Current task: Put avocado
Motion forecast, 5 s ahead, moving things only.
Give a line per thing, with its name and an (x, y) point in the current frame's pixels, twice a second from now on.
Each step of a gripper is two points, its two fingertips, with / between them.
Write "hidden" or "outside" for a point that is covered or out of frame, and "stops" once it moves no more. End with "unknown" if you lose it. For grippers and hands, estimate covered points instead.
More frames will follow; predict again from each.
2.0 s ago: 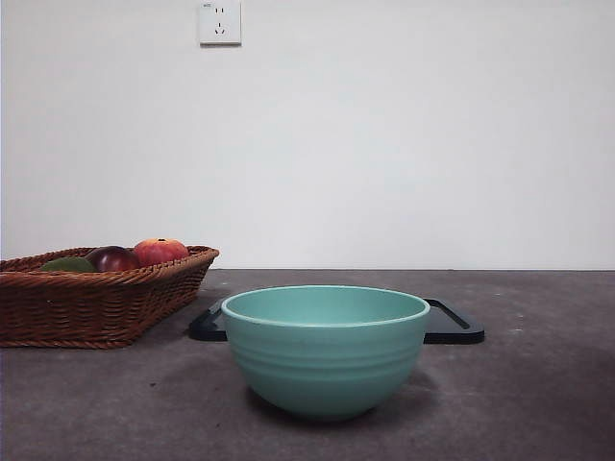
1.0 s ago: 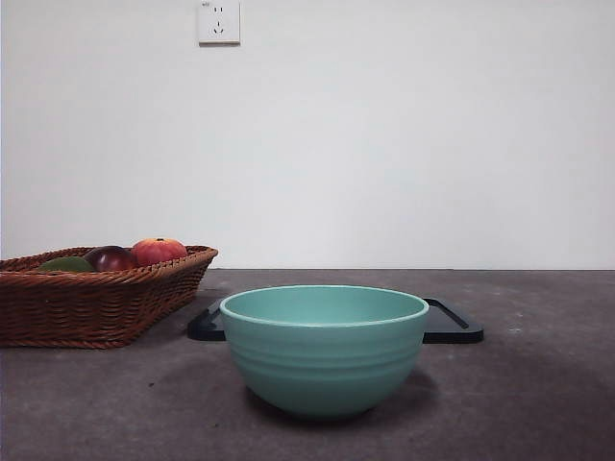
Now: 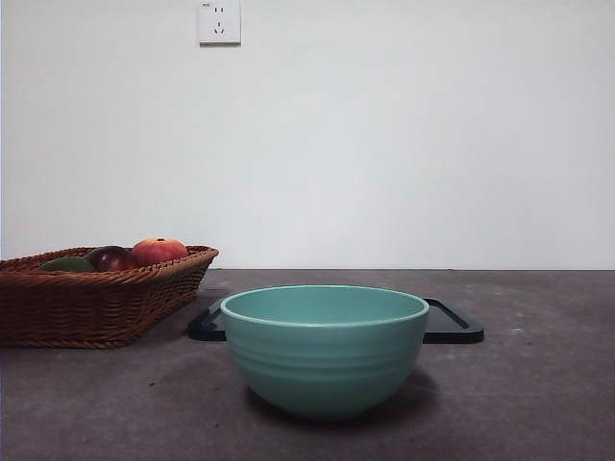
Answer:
green avocado: (68, 285) (68, 285) (68, 285) (68, 285) (68, 285) (68, 285) (68, 285) (68, 284) (57, 264) (120, 151) (264, 168)
left gripper: outside outside outside outside outside (1, 217)/(79, 198) (27, 279)/(125, 267) (22, 299)/(115, 293) (26, 275)/(95, 275) (89, 163)/(161, 166) (227, 182)/(311, 184)

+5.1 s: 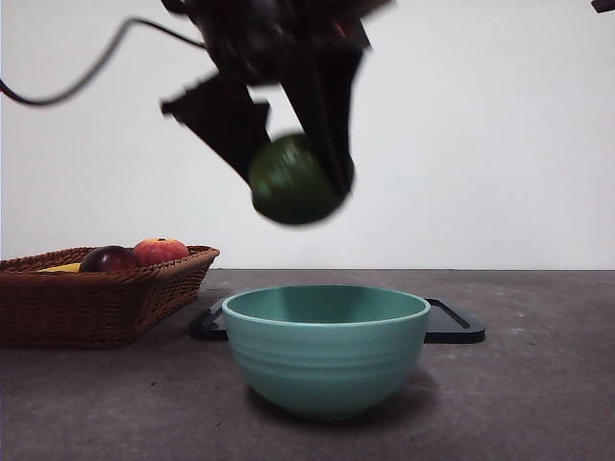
green avocado: (298, 180) (313, 304) (311, 323) (323, 344) (321, 344) (321, 344) (321, 344) (319, 340) (351, 283) (316, 196) (318, 247)
teal bowl: (325, 351) (325, 351) (325, 351) (325, 351) (325, 351) (325, 351) (325, 351) (325, 347) (334, 291) (310, 202) (323, 251)
left gripper: (259, 195)/(345, 196) (279, 316)/(363, 325) (276, 303)/(368, 304) (289, 206)/(410, 171) outside outside outside outside outside outside outside
right gripper: outside outside outside outside outside outside (383, 227)/(481, 265) (367, 326)/(446, 335) (398, 273)/(421, 272) (369, 193)/(379, 193) (371, 247)/(379, 247)

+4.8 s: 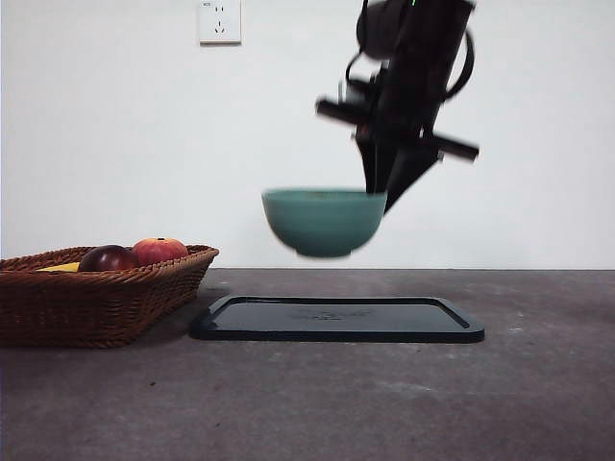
green avocado: (319, 216) (317, 284) stops
teal bowl: (324, 221) (321, 287) stops
right gripper: (373, 217)/(381, 217) (368, 280)/(377, 280) (359, 167)/(439, 181) outside outside outside outside outside outside outside outside

